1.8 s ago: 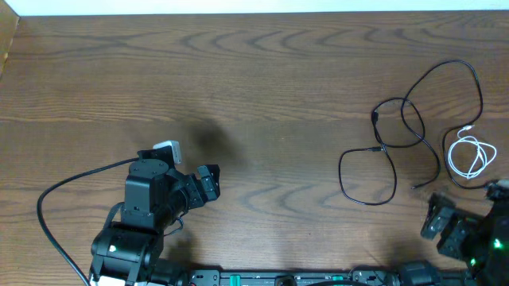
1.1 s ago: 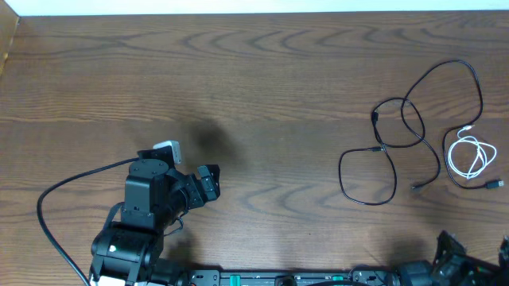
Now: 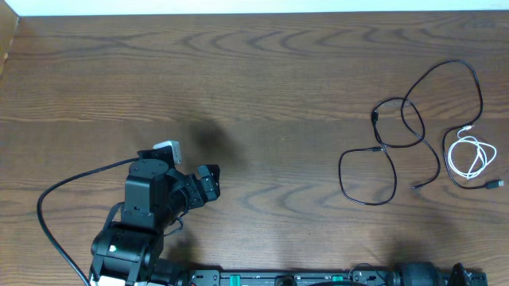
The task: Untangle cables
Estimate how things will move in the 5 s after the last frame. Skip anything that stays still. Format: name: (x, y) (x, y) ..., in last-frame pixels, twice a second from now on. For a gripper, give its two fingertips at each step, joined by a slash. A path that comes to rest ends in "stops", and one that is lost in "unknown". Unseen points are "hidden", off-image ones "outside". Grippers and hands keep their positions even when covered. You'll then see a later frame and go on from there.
robot's right gripper: (460, 263)/outside (462, 272)/outside (489, 262)/outside outside outside (478, 151)/outside (435, 145)/(473, 160) (417, 153)/(453, 170) (417, 153)/(453, 170) (419, 153)/(455, 170) (411, 152)/(448, 168)

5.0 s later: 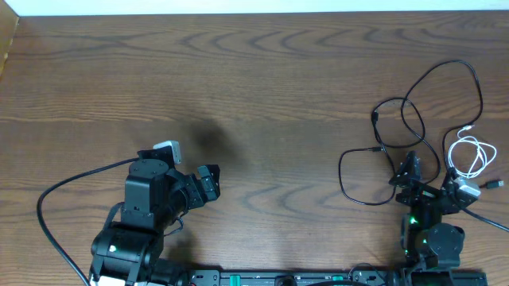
robot's left gripper: (182, 176)/(218, 168) (182, 176)/(218, 168) (182, 176)/(218, 168) (184, 193)/(219, 185) (185, 203)/(219, 196) (185, 203)/(219, 196) (185, 203)/(219, 196) (184, 203)/(218, 197) (186, 203)/(218, 199) (181, 164)/(214, 168) (167, 155)/(202, 159)

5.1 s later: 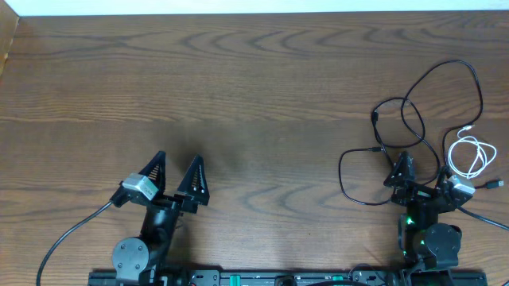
robot's left gripper: (165, 151)/(200, 157) (172, 155)/(205, 159) (176, 162)/(208, 163) (173, 162)/(206, 162) (170, 162)/(203, 161) (161, 161)/(201, 164) stops
robot's right gripper: (404, 152)/(441, 166) (404, 152)/(441, 166) (404, 152)/(441, 166) (404, 152)/(441, 166) (404, 152)/(441, 166) (404, 152)/(441, 166) (404, 152)/(441, 166) (404, 152)/(441, 166) (382, 159)/(427, 159) (376, 161)/(422, 157) (376, 161)/(422, 157)

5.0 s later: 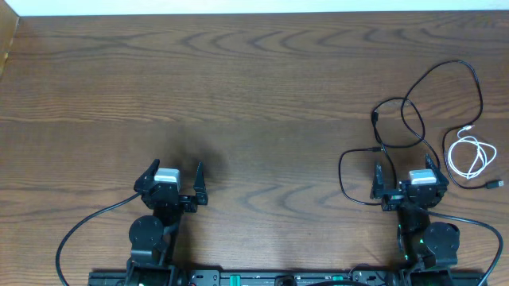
robot's left gripper: (161, 161)/(202, 165) (144, 161)/(186, 161) (147, 161)/(189, 161) stops

